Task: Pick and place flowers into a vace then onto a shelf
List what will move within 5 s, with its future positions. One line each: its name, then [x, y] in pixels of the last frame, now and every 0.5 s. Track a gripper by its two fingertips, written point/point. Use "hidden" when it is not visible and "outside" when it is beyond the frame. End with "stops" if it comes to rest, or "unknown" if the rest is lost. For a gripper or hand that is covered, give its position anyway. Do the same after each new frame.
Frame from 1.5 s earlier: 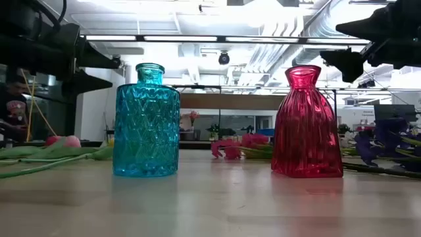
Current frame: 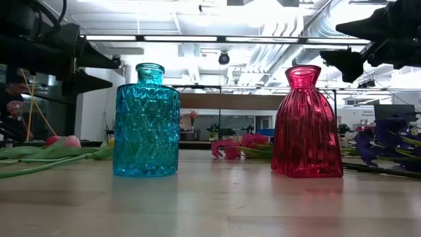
robot's left gripper: [115, 83]/[120, 64] [115, 83]/[120, 64] [115, 83]/[120, 64] [115, 83]/[120, 64] [115, 82]/[120, 64] [116, 22]/outside outside [101, 20]/outside [89, 40]/[111, 23] [79, 51]/[102, 45] [25, 78]/[52, 81]
robot's right gripper: [337, 28]/[320, 52] [337, 28]/[320, 52] [337, 28]/[320, 52] [337, 28]/[320, 52] [337, 28]/[320, 52] outside/[325, 27] outside outside outside outside outside

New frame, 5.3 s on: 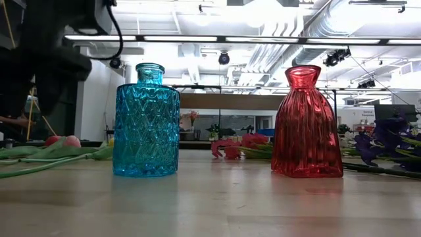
red tulip: [28, 149] [28, 149] [28, 149] [27, 149] [23, 149] [22, 149] [41, 95] [60, 41] hidden hidden [156, 24]
robot's left gripper: [20, 120]/[52, 118] [14, 140]/[49, 138] [4, 157]/[42, 157] [9, 157]/[36, 157] [18, 158]/[31, 158] [25, 157]/[27, 157] [58, 118]/[60, 118] [105, 11]/[106, 10] outside outside outside

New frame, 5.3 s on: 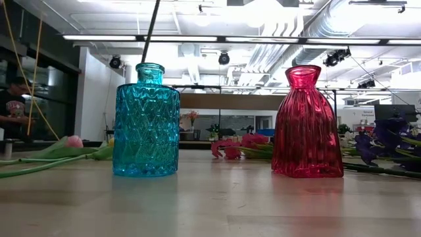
red tulip: [151, 28] [163, 25] [152, 27] [146, 29] [149, 29] [153, 31] [153, 34] [154, 39] [154, 45] stops

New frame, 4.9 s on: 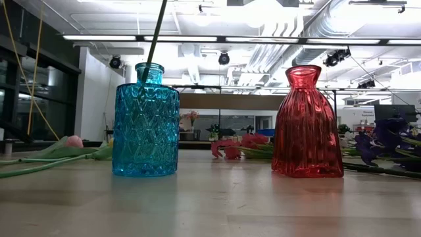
blue glass vase: [146, 123] [144, 123] [143, 123] [141, 122] [141, 122] [141, 122] [131, 122] [118, 121] stops
red tulip: [153, 45] [152, 46] [150, 47] [148, 48] [147, 49] [146, 50] [137, 57] [126, 64] stops
robot's left gripper: outside outside outside outside outside outside [174, 5]/outside [167, 17]/outside [157, 3]/outside outside [113, 16]/outside

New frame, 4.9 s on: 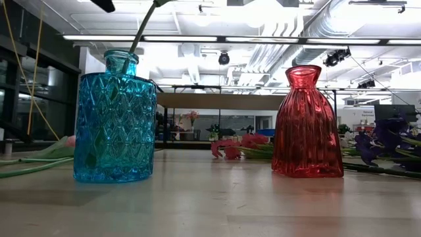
robot's left gripper: [115, 14]/outside [63, 9]/outside [59, 3]/outside [42, 57]/[59, 54] [16, 81]/[39, 77] [19, 84]/[46, 78] [24, 98]/[61, 94] outside/[36, 148] outside/[27, 153] outside/[19, 168] outside/[5, 170]

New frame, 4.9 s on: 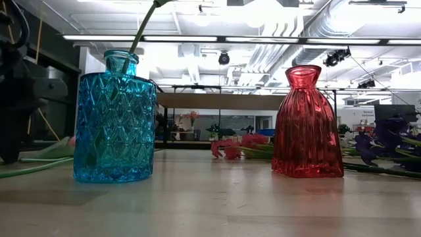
pink tulip: [47, 151] [47, 151] [40, 151] [40, 136] [65, 76] [94, 19] hidden hidden hidden hidden hidden
robot's left gripper: outside/[8, 170] outside outside outside [43, 69]/[43, 69] outside outside outside outside outside outside

